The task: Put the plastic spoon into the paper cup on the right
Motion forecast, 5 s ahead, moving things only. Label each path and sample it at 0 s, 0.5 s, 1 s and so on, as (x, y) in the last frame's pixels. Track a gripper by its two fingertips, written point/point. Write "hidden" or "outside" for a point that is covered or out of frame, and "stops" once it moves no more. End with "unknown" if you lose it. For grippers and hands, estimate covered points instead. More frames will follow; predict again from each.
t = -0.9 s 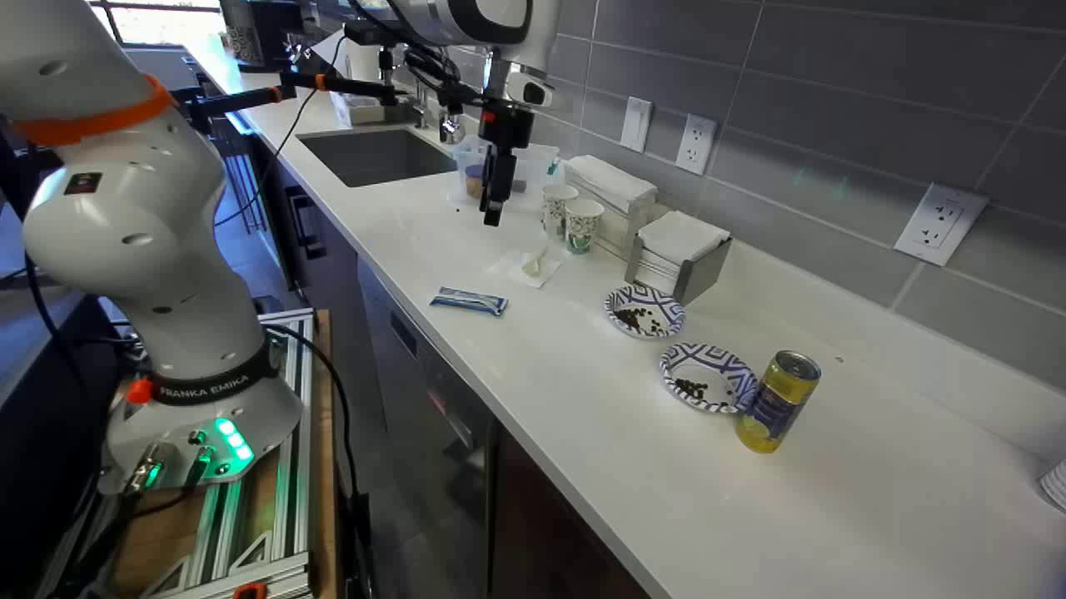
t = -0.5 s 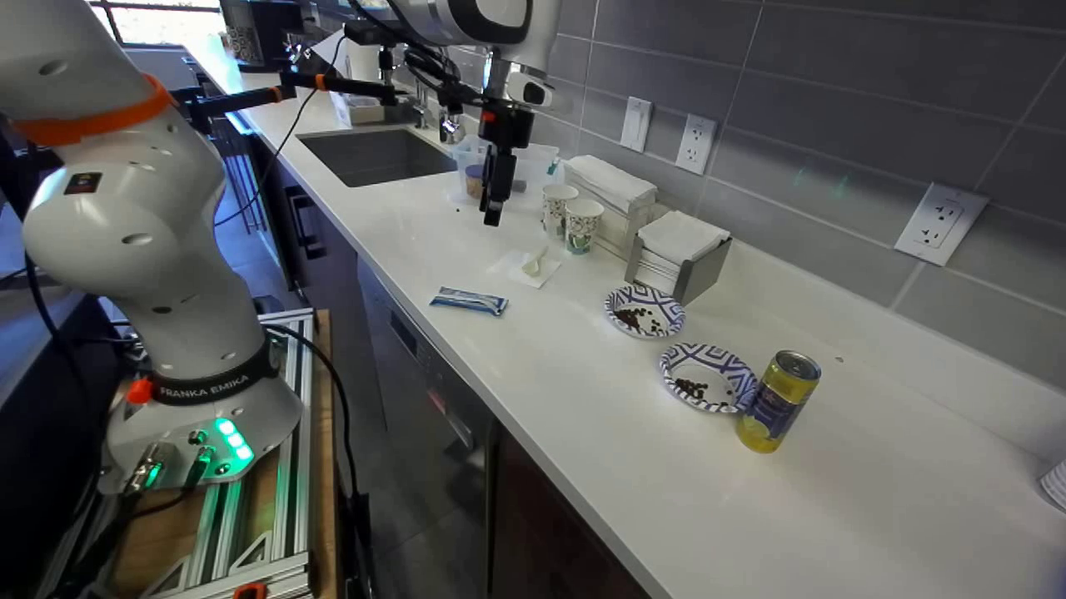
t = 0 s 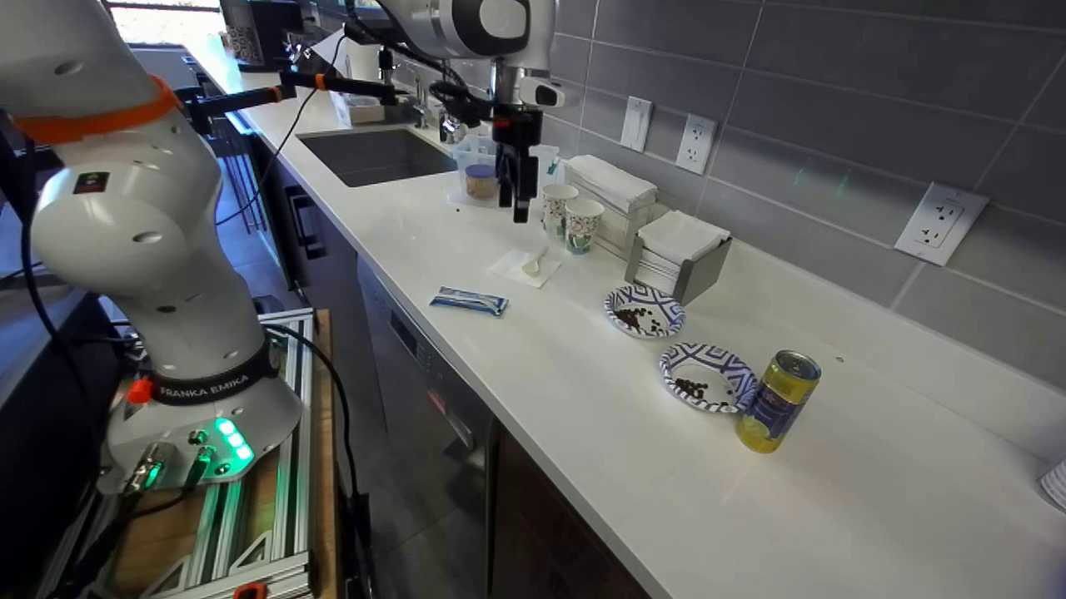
white plastic spoon: (536, 260) (536, 260) (536, 260) (536, 260) (536, 260) (536, 260) (536, 260) (538, 250) (542, 220) (547, 191) (555, 178)
gripper: (520, 223)/(506, 209) (547, 227)/(520, 213) (556, 238)/(521, 228) (560, 238)/(525, 230) (558, 236)/(522, 230) (555, 245)/(527, 242) (546, 249)/(539, 248) (548, 244)/(543, 244) (545, 212)/(541, 211) (569, 169)/(564, 168) (604, 150)/(599, 150)

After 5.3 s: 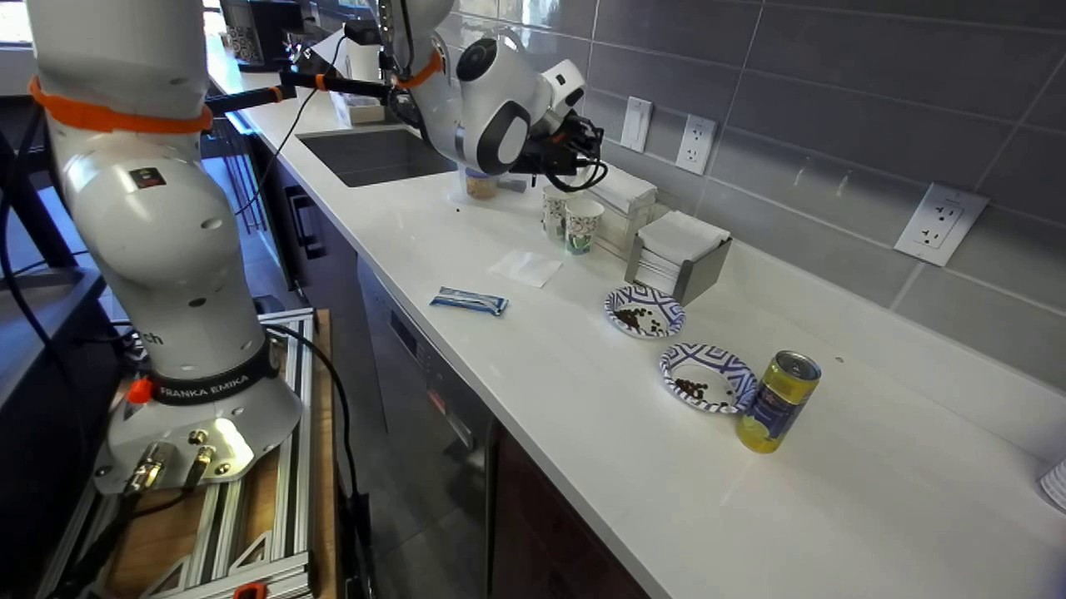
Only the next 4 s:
white plastic spoon: (561, 185) (552, 195) (566, 198) (578, 203) hidden hidden (581, 220) stops
gripper: (594, 153)/(590, 153) (586, 154)/(582, 154) (594, 155)/(590, 156) (597, 166)/(593, 166) (593, 174)/(589, 175) (601, 168)/(580, 170) (602, 172)/(570, 170) (568, 180)/(538, 173) (531, 216)/(503, 206)

